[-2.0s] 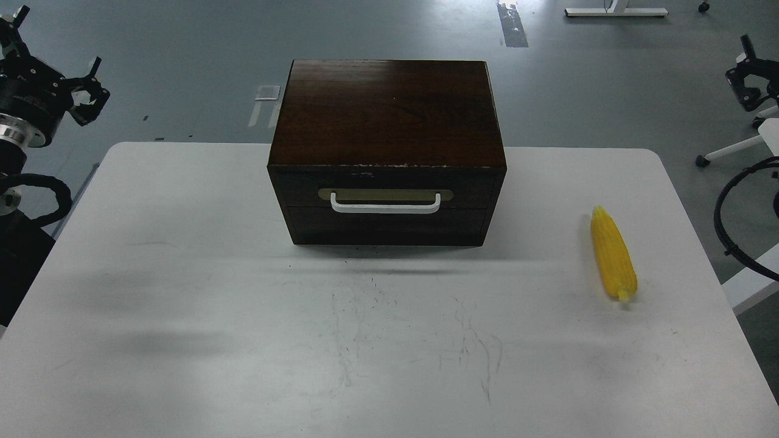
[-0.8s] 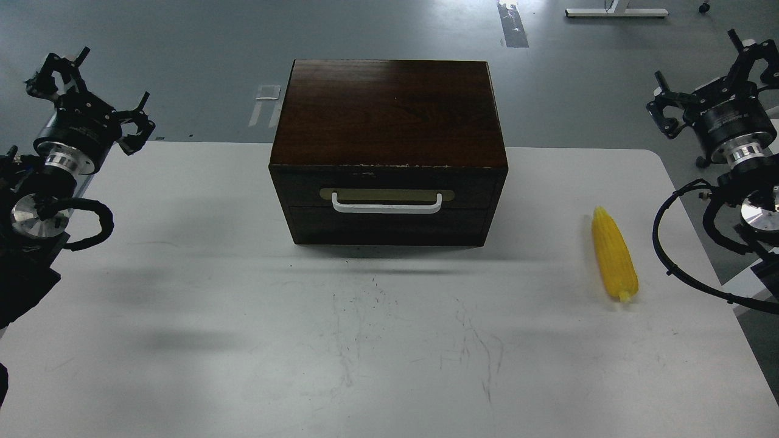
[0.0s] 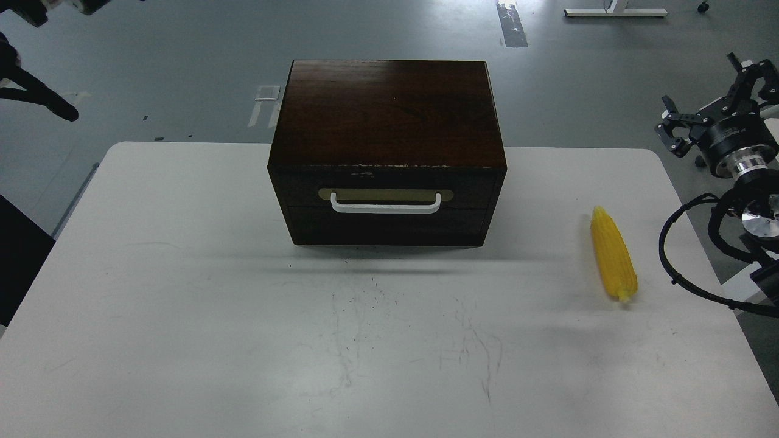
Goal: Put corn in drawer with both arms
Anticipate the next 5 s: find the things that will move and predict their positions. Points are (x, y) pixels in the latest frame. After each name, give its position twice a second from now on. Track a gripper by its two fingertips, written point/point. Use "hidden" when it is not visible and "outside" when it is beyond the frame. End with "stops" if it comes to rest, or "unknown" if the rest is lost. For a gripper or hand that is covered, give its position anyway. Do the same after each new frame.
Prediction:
dark wooden drawer with white handle: (387, 191) (387, 191) (387, 191) (387, 191) (387, 191) (387, 191) (388, 201) (387, 212) stops
robot's left gripper: outside (402, 30)/(369, 18) (400, 232)/(383, 187) (395, 241)/(382, 197) (393, 245)/(382, 202) (392, 239)/(386, 213) (400, 251)/(397, 231) (411, 267)/(409, 246) (414, 276)/(412, 251) (416, 277)/(414, 252) (447, 262)/(435, 202)
robot's right gripper: (735, 56)/(673, 95) (728, 58)/(668, 96) (730, 54)/(669, 92) (730, 52)/(669, 89) (732, 46)/(670, 84) (734, 46)/(672, 84) (735, 40)/(672, 79) (735, 41)/(673, 79) (741, 40)/(678, 78) (741, 37)/(678, 75) (741, 34)/(678, 74)

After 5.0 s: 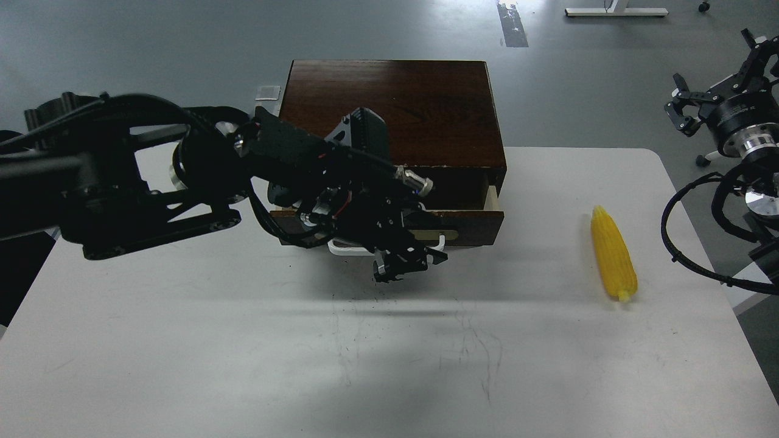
yellow corn cob: (613, 254) (613, 254) (613, 254) (613, 254) (613, 254) (613, 245) (604, 160) (547, 48) (431, 121) (405, 180) (404, 188)
robot's left gripper: (445, 265)/(434, 204) outside outside outside outside outside outside outside outside outside outside
robot's right gripper: (742, 34)/(679, 74) (713, 35)/(684, 90) (623, 122)/(649, 155) (595, 202)/(636, 213) (595, 229)/(635, 230) (599, 228)/(602, 228) (589, 176)/(589, 176) outside (382, 104)/(382, 104) (366, 183)/(366, 183) (369, 195)/(369, 182)

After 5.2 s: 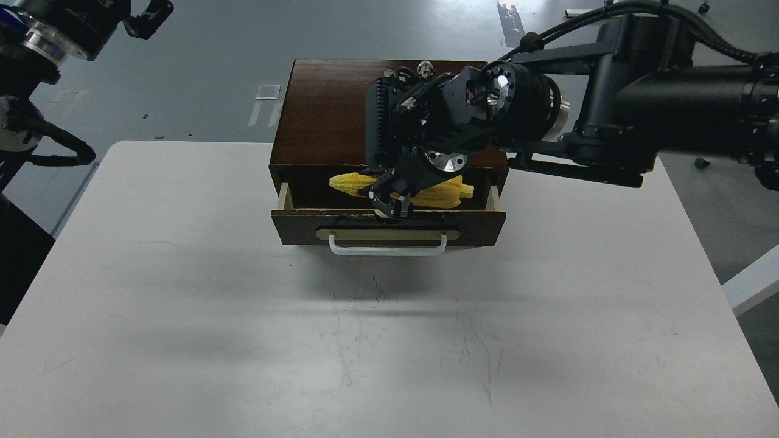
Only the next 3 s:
yellow corn cob: (404, 189) (385, 191) (359, 182) (369, 188) (378, 191) stops
robot's left gripper: outside outside outside outside outside outside/(163, 38) (134, 35)/(188, 75)
robot's right gripper: (369, 205)/(369, 173) (368, 206)/(370, 159) (341, 98)/(381, 63) outside outside (723, 14)/(648, 48) (734, 74)/(665, 100)

